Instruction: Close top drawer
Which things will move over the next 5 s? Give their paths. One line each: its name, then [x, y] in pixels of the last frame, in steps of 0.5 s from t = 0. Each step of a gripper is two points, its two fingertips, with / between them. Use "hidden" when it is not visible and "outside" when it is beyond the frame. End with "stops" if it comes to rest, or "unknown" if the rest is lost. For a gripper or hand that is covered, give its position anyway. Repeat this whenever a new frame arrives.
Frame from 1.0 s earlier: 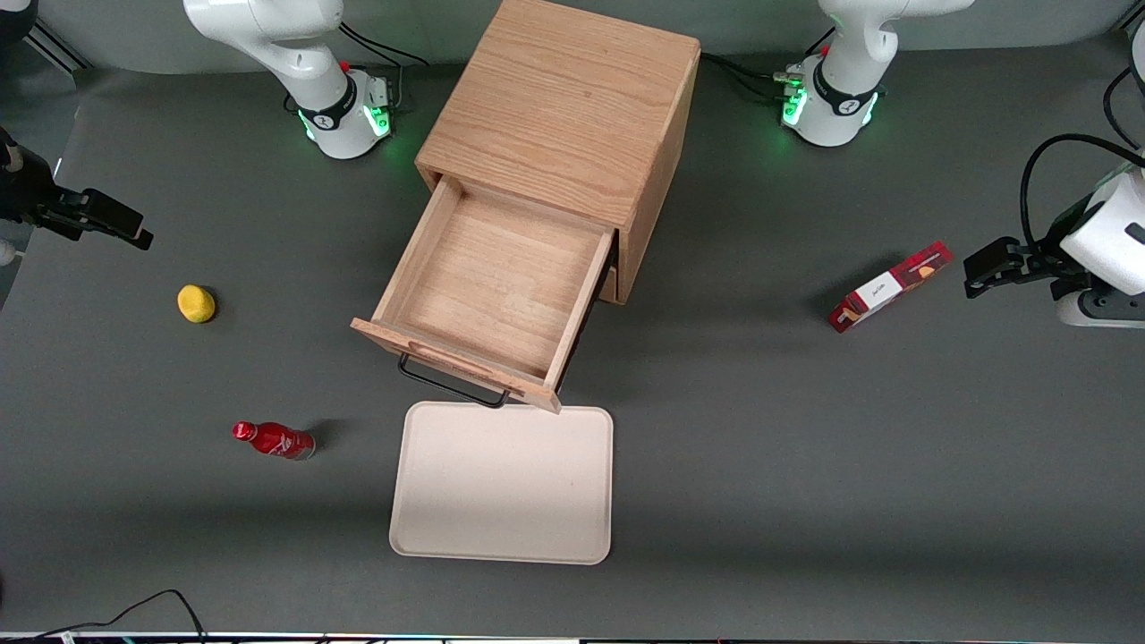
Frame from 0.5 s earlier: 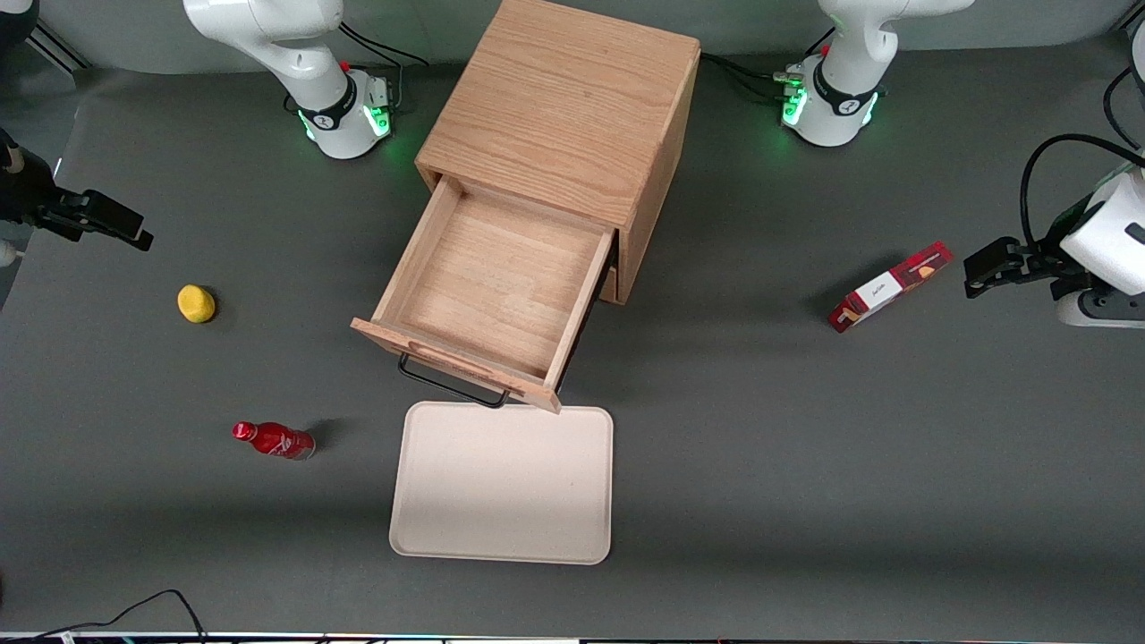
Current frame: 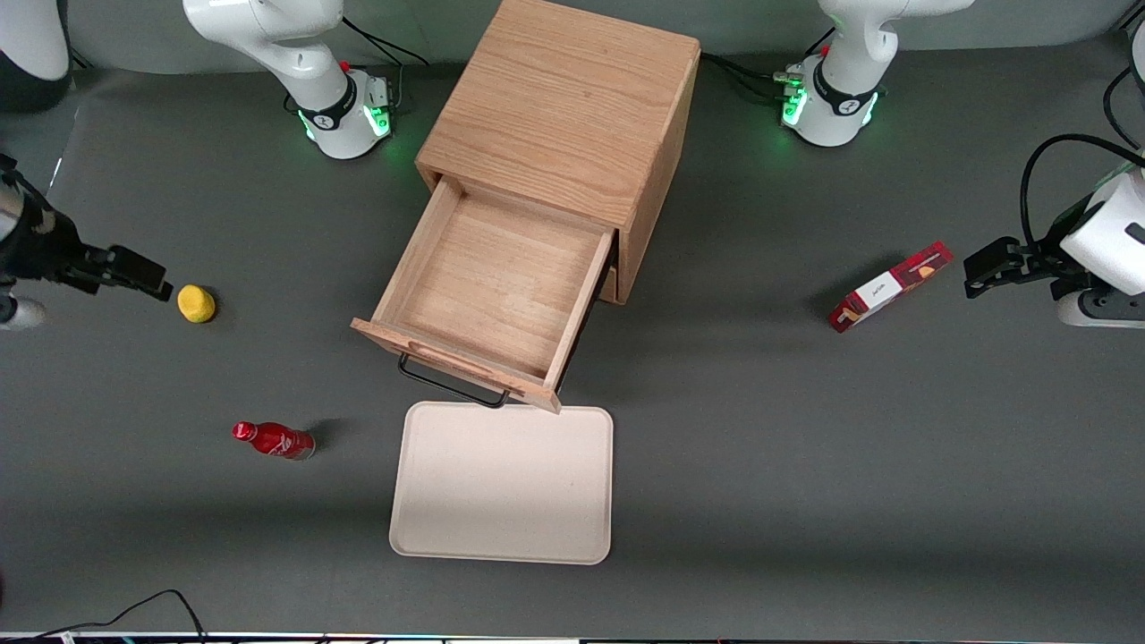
wooden top drawer: [490, 293] [490, 293] [490, 293] [490, 293] [490, 293] [490, 293] [490, 293] [492, 291] [500, 276] [507, 261] [517, 240]
gripper: [104, 291]/[170, 297] [156, 387]/[226, 388] [241, 446]/[307, 422] [348, 435]/[400, 396] [386, 437]/[430, 396] [396, 431]/[439, 390] [400, 425]/[442, 384] [409, 420]/[449, 379] [417, 415]/[455, 374] [429, 400]/[465, 359] [443, 368]/[478, 327]

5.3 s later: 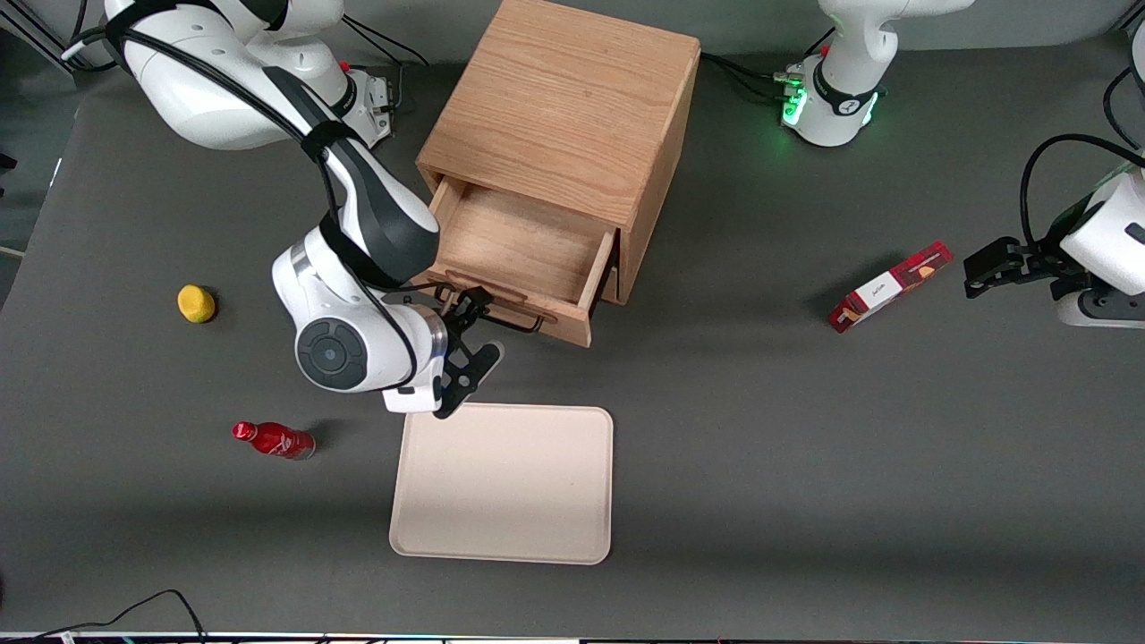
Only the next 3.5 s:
wooden top drawer: [524, 224] [536, 196] [549, 168] [554, 155] [558, 147] stops
gripper: [450, 351]/[485, 310] [462, 323]/[497, 283] [476, 293]/[511, 253] [484, 273]/[518, 233] [484, 271]/[518, 231] [480, 267]/[515, 228] [465, 258]/[501, 218] [450, 259]/[489, 217]

